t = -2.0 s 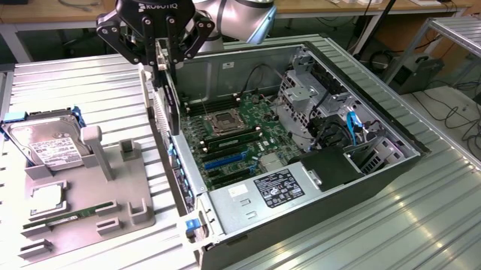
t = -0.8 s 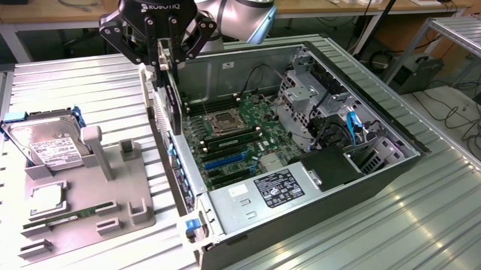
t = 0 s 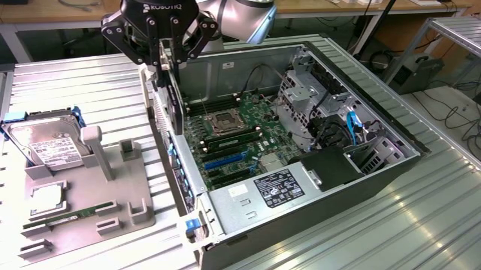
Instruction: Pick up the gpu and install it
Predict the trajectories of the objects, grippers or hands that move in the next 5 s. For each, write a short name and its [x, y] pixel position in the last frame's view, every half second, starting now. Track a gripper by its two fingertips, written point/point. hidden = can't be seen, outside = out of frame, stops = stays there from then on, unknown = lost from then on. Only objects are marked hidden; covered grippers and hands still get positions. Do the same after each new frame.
graphics card: [172, 93] [173, 93] [174, 94] [175, 94] [176, 94] [177, 94] [178, 94] [179, 94] [181, 94] stops
gripper: [175, 80]/[163, 81] [176, 80]/[165, 81] [177, 80]/[166, 81] [178, 80]/[167, 81] [179, 80]/[167, 81] [179, 80]/[168, 82] [180, 80]/[169, 82] [181, 81]/[170, 82] [183, 81]/[171, 82] stops

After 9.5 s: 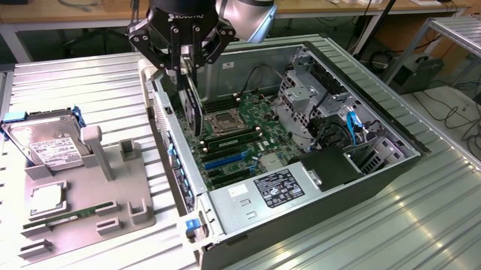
graphics card: [192, 97] [192, 97] [192, 97] [193, 97] [194, 98] [195, 98] [196, 98] [198, 98] [199, 98] stops
gripper: [192, 83]/[181, 84] [193, 83]/[182, 85] [193, 83]/[182, 85] [194, 84]/[183, 85] [195, 84]/[184, 85] [196, 84]/[185, 85] [197, 84]/[186, 85] [198, 84]/[187, 86] [199, 84]/[189, 86] stops

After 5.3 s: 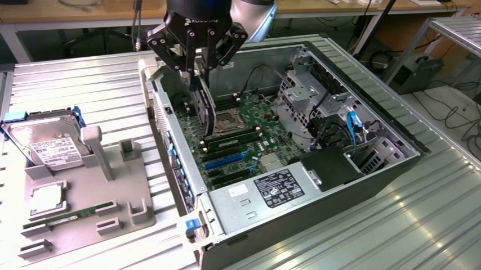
graphics card: [204, 99] [208, 99] [212, 100] [216, 100] [222, 100] [232, 99] [242, 99] [247, 98] [249, 98] stops
gripper: [204, 84]/[193, 86] [205, 84]/[195, 86] [206, 84]/[196, 86] [209, 85]/[199, 86] [227, 87]/[218, 89] [242, 86]/[233, 88] [245, 86]/[237, 87] [246, 86]/[238, 87] [248, 86]/[240, 87] stops

